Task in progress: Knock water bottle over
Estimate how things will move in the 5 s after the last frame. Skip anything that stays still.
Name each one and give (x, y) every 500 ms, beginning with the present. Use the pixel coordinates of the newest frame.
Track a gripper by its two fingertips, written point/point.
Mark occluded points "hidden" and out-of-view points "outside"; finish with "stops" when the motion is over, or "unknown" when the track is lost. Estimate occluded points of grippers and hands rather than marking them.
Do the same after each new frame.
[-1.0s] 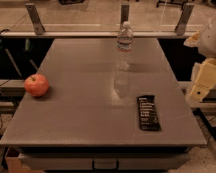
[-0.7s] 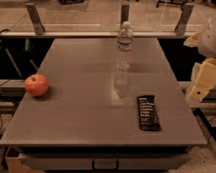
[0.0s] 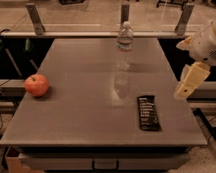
clear plastic water bottle: (125, 47) (125, 47) (125, 47) (125, 47) (125, 47) (124, 48) (123, 45) (123, 46) (122, 54) (122, 64) (122, 68)
white robot gripper with yellow fingers: (178, 98)/(177, 46) (164, 90)/(169, 48) (150, 80)/(158, 47) (135, 71)/(145, 42) (122, 64)/(133, 40) (115, 57)/(122, 42) (113, 52)/(118, 42) (115, 53)/(117, 43) (117, 65)/(117, 50) (118, 75)/(115, 59) (120, 79)/(115, 62)

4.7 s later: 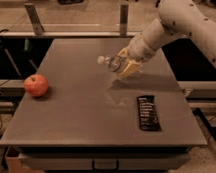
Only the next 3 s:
clear plastic water bottle: (122, 66) (122, 68) (123, 73) stops
white robot gripper with yellow fingers: (119, 77)/(115, 61) (120, 80)/(114, 63) (124, 88)/(113, 66) (130, 97)/(112, 65) (134, 96)/(115, 59) (145, 91)/(127, 55) (170, 83)/(158, 49)

